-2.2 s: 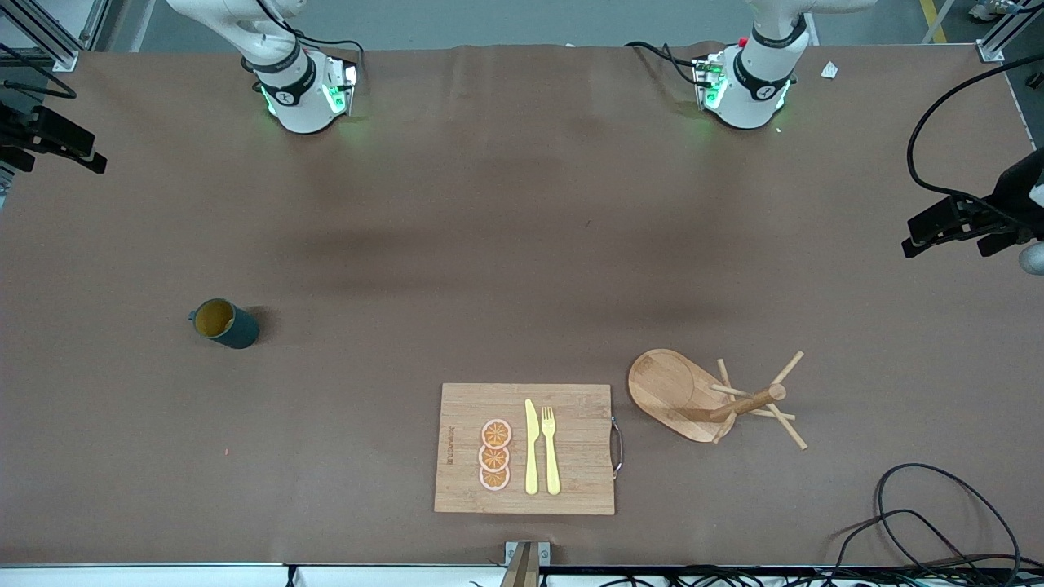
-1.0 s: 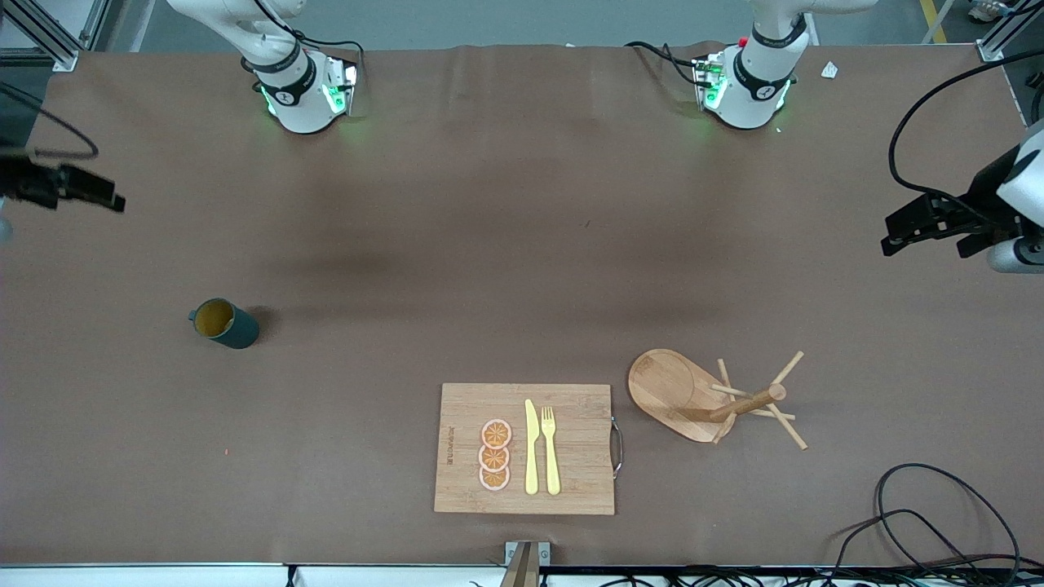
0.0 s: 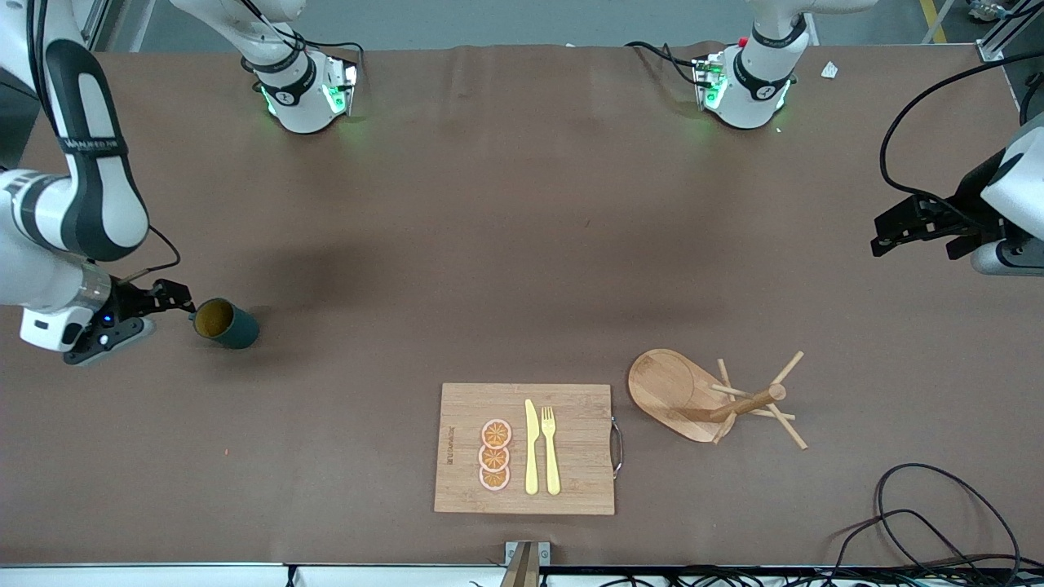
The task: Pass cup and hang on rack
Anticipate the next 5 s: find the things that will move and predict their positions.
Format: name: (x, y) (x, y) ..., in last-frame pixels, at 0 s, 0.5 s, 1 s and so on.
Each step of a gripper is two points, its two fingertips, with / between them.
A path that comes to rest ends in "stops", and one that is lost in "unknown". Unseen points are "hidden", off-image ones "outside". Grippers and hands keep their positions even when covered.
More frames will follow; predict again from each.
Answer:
dark teal mug: (225, 323) (225, 323) (227, 322) (257, 310) (355, 289) (445, 273) (501, 269) (525, 275) stops
robot's left gripper: (877, 250)/(947, 253) (877, 251)/(947, 253) (877, 251)/(947, 253) (877, 251)/(947, 253) (876, 251)/(945, 253) (877, 251)/(947, 253) (878, 252)/(947, 254) (885, 259)/(952, 259) (886, 259)/(953, 260) (885, 260)/(952, 260) (822, 246)/(888, 234)
robot's right gripper: (145, 331)/(189, 309) (176, 344)/(214, 320) (203, 338)/(213, 329) (233, 320)/(235, 319) (329, 296)/(331, 295) (427, 272)/(429, 271) (482, 271)/(484, 271) (508, 277)/(511, 277) (506, 282)/(516, 281) (478, 286)/(522, 280) (358, 291)/(412, 289)

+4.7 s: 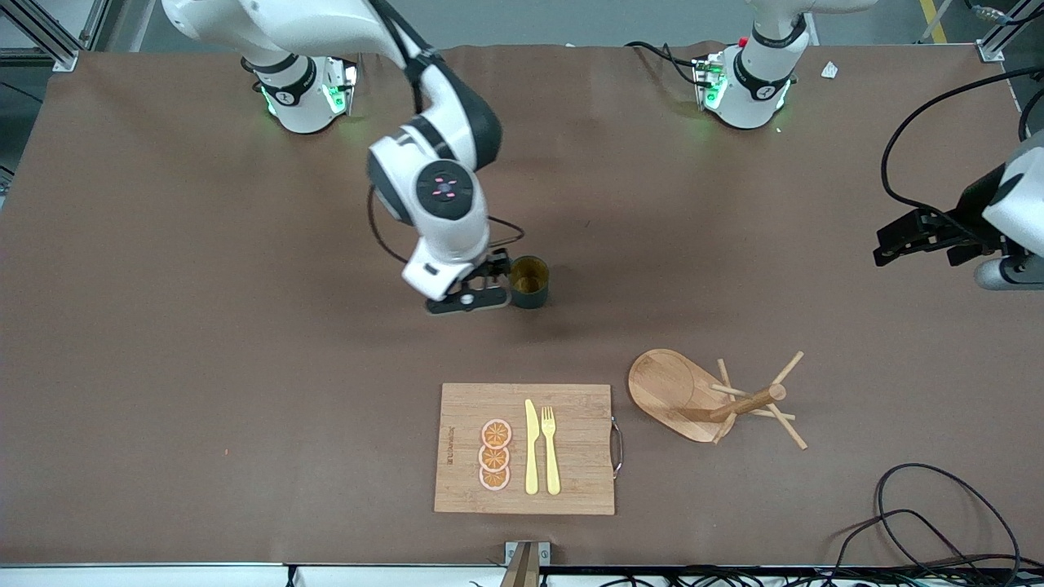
robot's left gripper: (878, 259)/(946, 258) (786, 242)/(848, 221) (698, 240)/(753, 206) (587, 249)/(629, 213) (528, 271)/(563, 239) (507, 276)/(541, 248) (494, 281)/(528, 256) stops
robot's right gripper: (439, 285)/(488, 277) (301, 299)/(356, 297) (171, 288)/(228, 288) (95, 262)/(155, 263) (62, 245)/(125, 248) (47, 236)/(112, 240) (64, 230)/(125, 232) (50, 222)/(113, 225) (33, 191)/(98, 194) (22, 175)/(89, 178) (26, 175)/(92, 177)

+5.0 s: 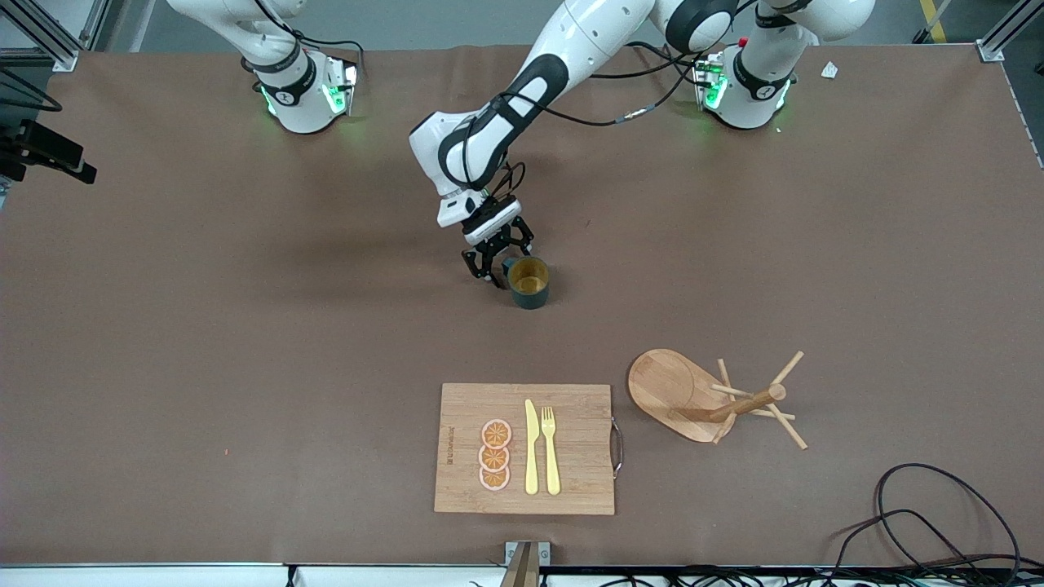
dark teal mug: (528, 282) (529, 285) (530, 287) (530, 293) (551, 298) (576, 310) (610, 338) (649, 352) (693, 359) (708, 366) (722, 374)
robot's left gripper: (500, 285)/(530, 262) (506, 285)/(528, 269) (515, 282)/(522, 277) (510, 285)/(517, 279) (514, 282)/(521, 274) (542, 289)/(548, 278) (587, 320)/(590, 308) (648, 335)/(650, 324) (694, 337)/(695, 327) (714, 345)/(715, 335) (726, 350)/(726, 341)

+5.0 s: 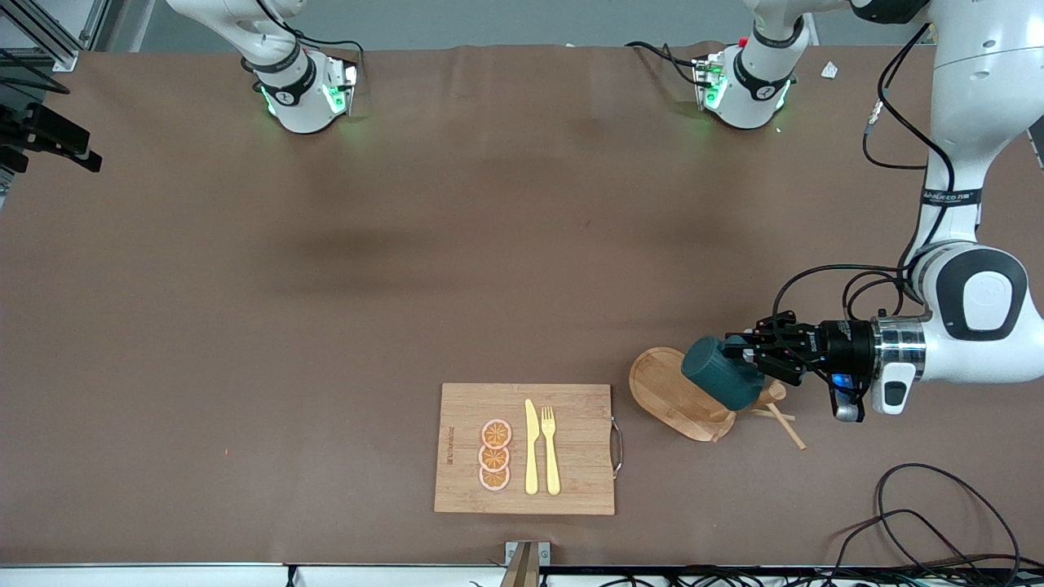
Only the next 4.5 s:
dark teal mug: (723, 373) (713, 391) stops
robot's left gripper: (726, 350)/(726, 341) (734, 362)/(733, 329) (762, 344)/(771, 301) (773, 301)/(808, 271) (794, 279)/(850, 264) (819, 271)/(882, 264) (861, 266)/(927, 261) (878, 228)/(945, 224) (880, 219)/(947, 217) (887, 236)/(955, 233)

